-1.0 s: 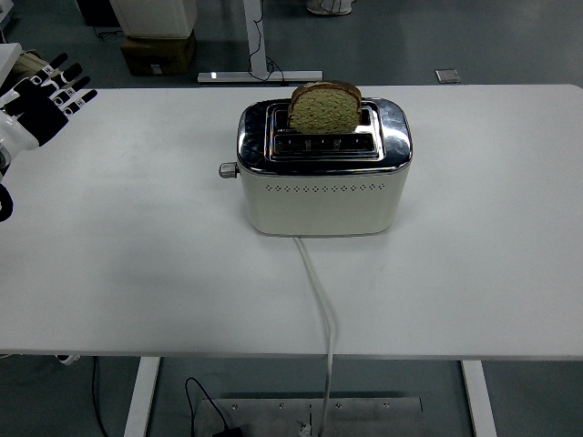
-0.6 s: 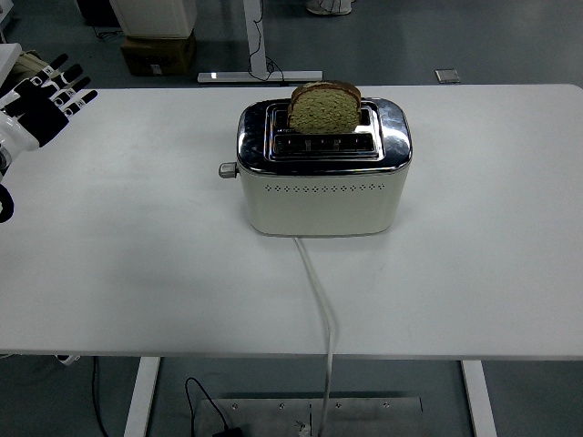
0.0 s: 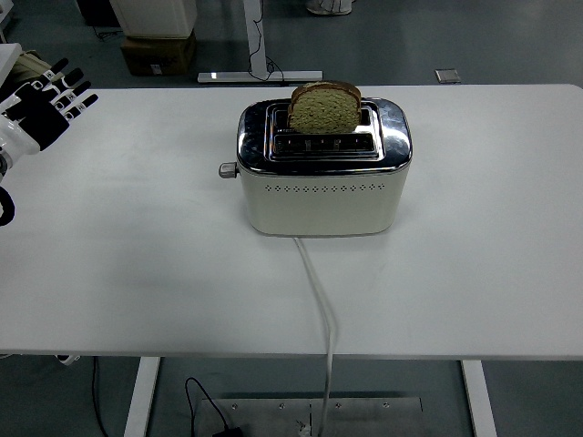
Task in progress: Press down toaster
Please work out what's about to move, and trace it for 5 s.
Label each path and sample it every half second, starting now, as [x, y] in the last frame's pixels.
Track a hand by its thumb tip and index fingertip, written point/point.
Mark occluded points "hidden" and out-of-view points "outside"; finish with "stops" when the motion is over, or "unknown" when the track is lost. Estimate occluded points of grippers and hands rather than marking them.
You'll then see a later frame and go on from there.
black and white robot hand: [63, 86]/[67, 60] [63, 88]/[69, 61] [65, 89]/[70, 62] [64, 94]/[69, 67] [67, 102]/[74, 75] [78, 98]/[90, 57] [134, 129]/[132, 56] [125, 189]/[149, 116] [138, 206]/[172, 135] [164, 213]/[201, 143] [174, 219]/[213, 150]

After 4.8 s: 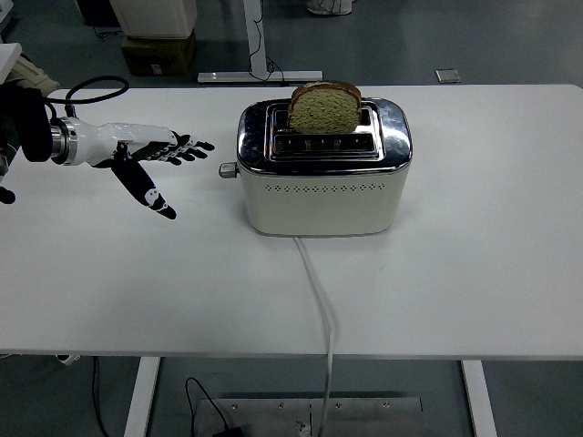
slice of bread: [324, 113] [324, 113] [325, 113] [326, 116] [326, 128] [326, 134] [326, 126] [325, 113] stops
silver toaster lever: [228, 170] [228, 170] [229, 171] [230, 173] [232, 183] [233, 189] [231, 183] [229, 171] stops
black and white robot hand: [174, 217]/[213, 147] [174, 222]/[213, 154] [183, 228]/[223, 161] [190, 235]/[230, 169] [191, 247]/[230, 181] [195, 252]/[232, 187] [188, 259]/[223, 196] [173, 219]/[202, 154] [168, 159]/[190, 89] outside [29, 53]/[36, 21]

